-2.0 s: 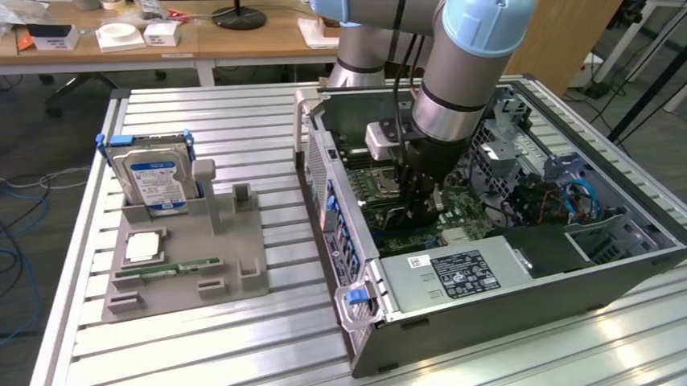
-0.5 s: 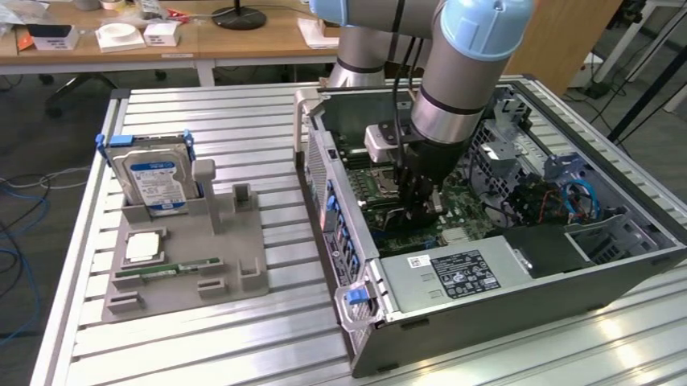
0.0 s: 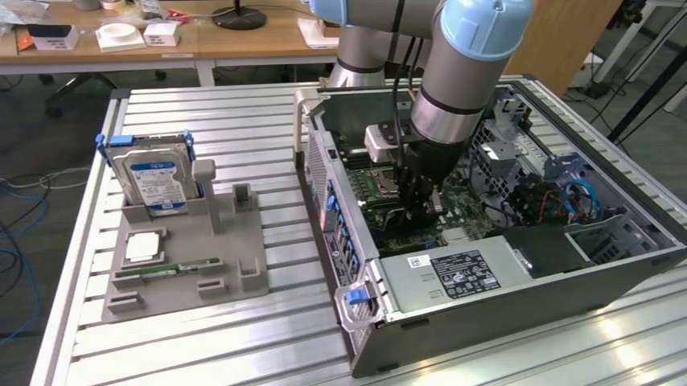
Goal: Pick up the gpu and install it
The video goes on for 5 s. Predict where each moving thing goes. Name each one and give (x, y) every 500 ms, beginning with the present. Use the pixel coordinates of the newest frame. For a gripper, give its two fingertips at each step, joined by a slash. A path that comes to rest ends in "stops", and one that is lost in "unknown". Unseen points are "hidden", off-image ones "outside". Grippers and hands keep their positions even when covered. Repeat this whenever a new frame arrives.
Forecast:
gripper: (400, 215)/(404, 223) (399, 212)/(406, 226) (398, 206)/(408, 230) (399, 201)/(410, 225) (400, 198)/(412, 222) (401, 197)/(412, 221) (401, 198)/(411, 219) (404, 204)/(408, 213) (406, 208)/(407, 210) stops

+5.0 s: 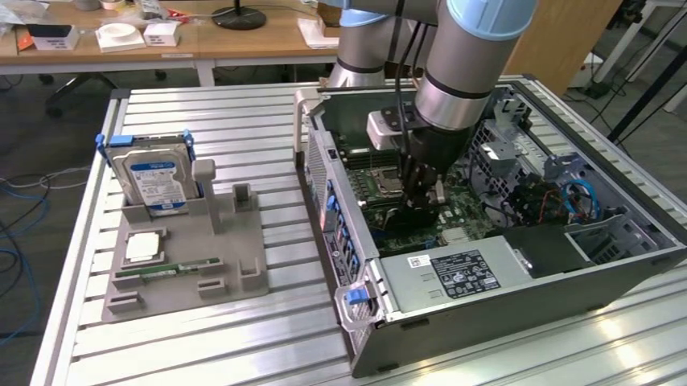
gripper: (405, 210)/(405, 211) (405, 211)/(405, 211) (405, 211)/(405, 211) (406, 207)/(407, 208) (408, 201)/(408, 202) (405, 197)/(405, 197) (403, 197)/(403, 197) (403, 197)/(403, 197) (403, 197)/(403, 197) (402, 197)/(402, 198) (393, 199)/(393, 199)

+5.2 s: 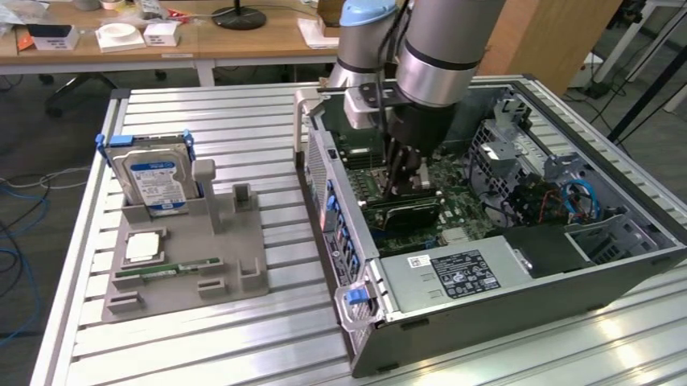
gripper: (389, 199)/(389, 199) (377, 201)/(377, 201) (365, 202)/(366, 203) (361, 200)/(361, 201) (356, 200)/(356, 201) stops

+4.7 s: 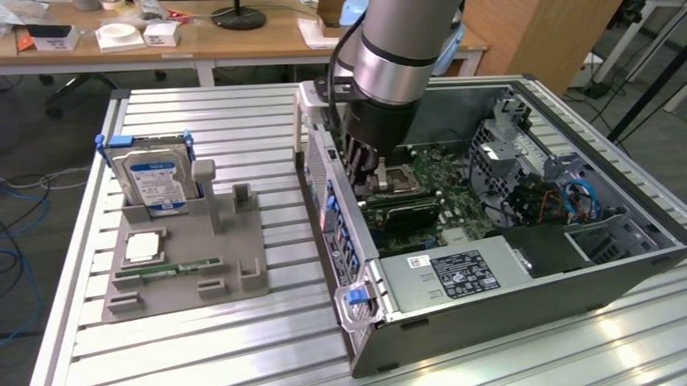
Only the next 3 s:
gripper: (352, 200)/(352, 201) (353, 203)/(353, 203) (355, 203)/(355, 203) (364, 199)/(364, 199) (377, 195)/(377, 196) (389, 192)/(389, 192) (393, 191)/(393, 191)

